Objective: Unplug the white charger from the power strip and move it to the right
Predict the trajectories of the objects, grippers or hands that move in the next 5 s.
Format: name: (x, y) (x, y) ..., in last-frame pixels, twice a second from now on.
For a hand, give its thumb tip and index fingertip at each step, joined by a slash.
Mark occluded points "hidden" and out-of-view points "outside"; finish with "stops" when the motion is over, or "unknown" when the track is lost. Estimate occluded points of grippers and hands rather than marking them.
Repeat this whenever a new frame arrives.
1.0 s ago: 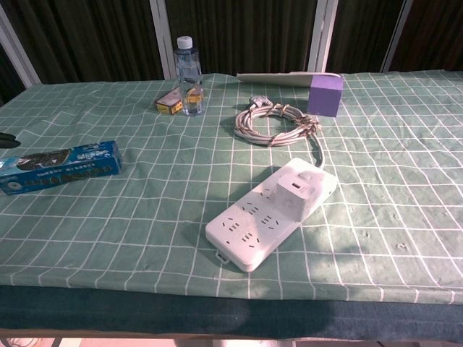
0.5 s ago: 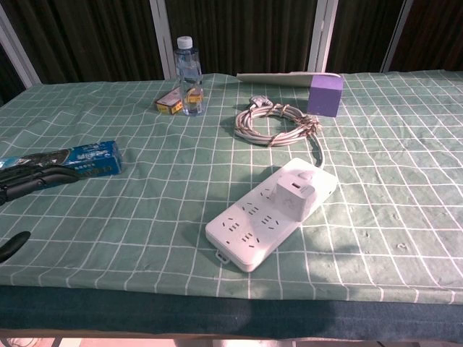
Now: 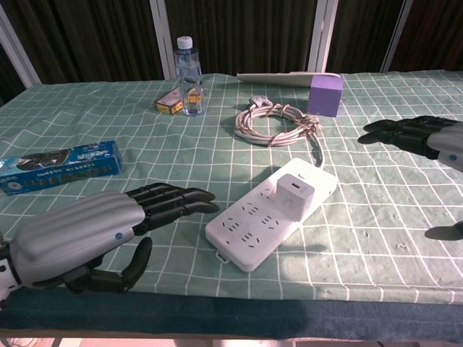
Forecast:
white charger: (294, 197) (294, 197) (294, 198) (293, 199) (287, 198) (282, 198) (280, 198) (284, 195) (293, 186) (346, 157) (404, 167)
white power strip: (272, 213) (272, 213) (272, 214) (271, 216) (267, 215) (263, 214) (262, 214) (263, 214) (267, 216) (264, 215) (261, 213)
left robot hand: (148, 238)/(219, 209) (194, 249)/(255, 224) (214, 261)/(270, 240) (214, 267)/(270, 248) (209, 267)/(265, 247) (204, 266)/(261, 246) (202, 266)/(259, 246) (203, 267)/(260, 246) (207, 270)/(264, 247) (204, 267)/(261, 245) (195, 256)/(249, 230)
right robot hand: (425, 233)/(358, 140) (373, 234)/(312, 152) (338, 234)/(277, 160) (314, 236)/(259, 172) (294, 234)/(255, 190) (288, 226)/(258, 197) (288, 223)/(260, 198) (288, 220)/(263, 195) (291, 213)/(270, 186) (341, 186)/(320, 159) (412, 191)/(373, 161)

